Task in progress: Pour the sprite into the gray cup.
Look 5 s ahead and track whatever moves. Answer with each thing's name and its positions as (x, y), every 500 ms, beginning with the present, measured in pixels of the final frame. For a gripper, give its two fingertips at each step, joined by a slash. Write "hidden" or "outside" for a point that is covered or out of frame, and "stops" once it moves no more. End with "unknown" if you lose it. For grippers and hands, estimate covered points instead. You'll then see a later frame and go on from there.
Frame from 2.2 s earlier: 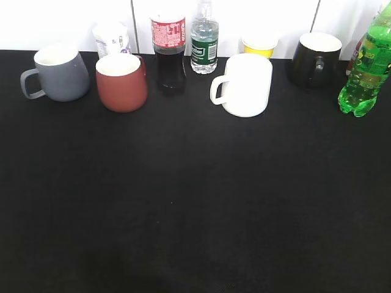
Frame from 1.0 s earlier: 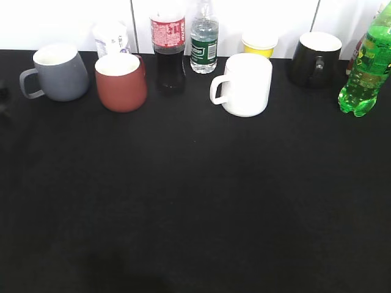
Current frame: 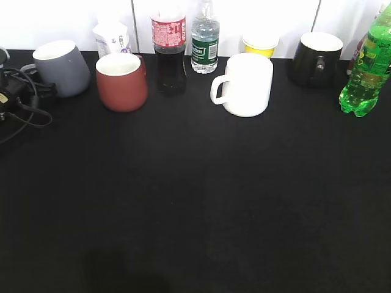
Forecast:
gray mug: (59, 69) (84, 87) (109, 105) (116, 111) (115, 110) (120, 120) (132, 137) (143, 147) (145, 156) (145, 160) (145, 161)
green Sprite bottle: (371, 63) (371, 63) (371, 63) (371, 63) (374, 63) (323, 53) (235, 47) (220, 62) (221, 60) (221, 56) (222, 47)
robot's left gripper: (33, 77)/(38, 77) (10, 51)/(15, 53) (92, 74)/(96, 77) (94, 78)/(98, 81) (93, 78)/(97, 80) (93, 78)/(97, 80) (123, 115)/(126, 118) (129, 111)/(132, 114) (133, 119)/(135, 122) stops
robot's right gripper: outside outside outside (362, 81)/outside (352, 69)/(379, 70) (312, 53)/(339, 43) (233, 72)/(247, 40) (239, 67)/(245, 34) (238, 45)/(241, 11) (238, 42)/(240, 8) (236, 41)/(242, 6)

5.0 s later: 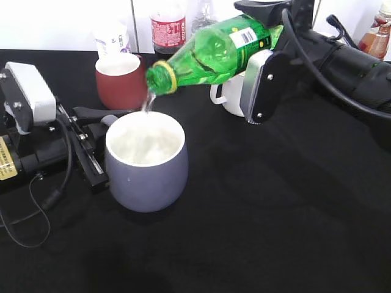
gray mug: (145, 161) (122, 134) (65, 82) (40, 68) (53, 79) stops
green Sprite bottle: (220, 51) (246, 24) (258, 29) (258, 29) (295, 24) (368, 13) (368, 30) (368, 47) (368, 65) stops
robot's left gripper: (133, 118)/(136, 121) (125, 109)/(128, 112) outside (17, 68)/(21, 68) (19, 78)/(33, 79) outside/(9, 68) (72, 83)/(90, 92) (72, 83)/(90, 92) (22, 148)/(41, 155) outside outside
robot's right gripper: (236, 41)/(242, 6) (225, 18)/(251, 9) (225, 37)/(250, 29) (225, 38)/(250, 30) (228, 36)/(251, 30) (349, 1)/(376, 2) (353, 70)/(376, 71) (346, 82)/(378, 82) outside outside outside

